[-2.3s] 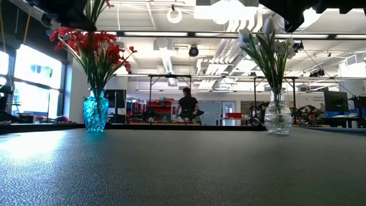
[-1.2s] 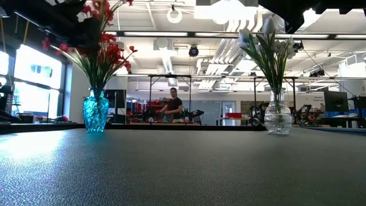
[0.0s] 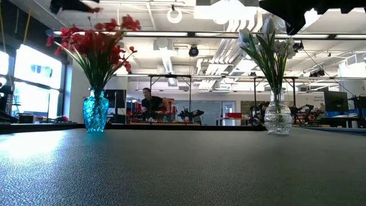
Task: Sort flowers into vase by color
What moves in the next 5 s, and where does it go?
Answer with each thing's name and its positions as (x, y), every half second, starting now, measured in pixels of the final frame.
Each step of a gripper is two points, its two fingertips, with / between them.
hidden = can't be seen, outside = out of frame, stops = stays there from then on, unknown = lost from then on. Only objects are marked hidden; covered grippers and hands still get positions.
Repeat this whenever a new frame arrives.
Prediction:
left gripper: (98, 1)/(93, 10) (109, 15)/(104, 26) (119, 29)/(116, 42) (118, 28)/(117, 41) (110, 18)/(111, 30) (102, 8)/(105, 19) (91, 11)/(97, 22) (80, 16)/(90, 28) (83, 25)/(93, 35) (88, 39)/(95, 50) (87, 39)/(95, 49)
right gripper: (259, 5)/(260, 2) (283, 45)/(285, 44) (306, 85)/(309, 86) (313, 80)/(317, 81) (309, 45)/(312, 45) (305, 11)/(308, 9) (306, 10)/(309, 7) (308, 18)/(312, 13) (317, 18)/(322, 13) (301, 38)/(304, 34) (294, 42)/(297, 39)

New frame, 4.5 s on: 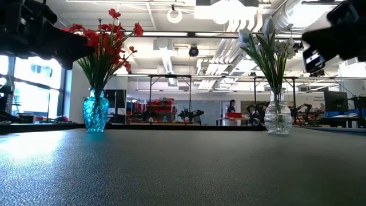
right gripper: (301, 38)/(304, 34) (294, 42)/(297, 39) (287, 47)/(289, 44) (282, 51)/(283, 49) (280, 54)/(281, 51) (296, 39)/(299, 35) (299, 38)/(303, 34) (296, 43)/(299, 38) stops

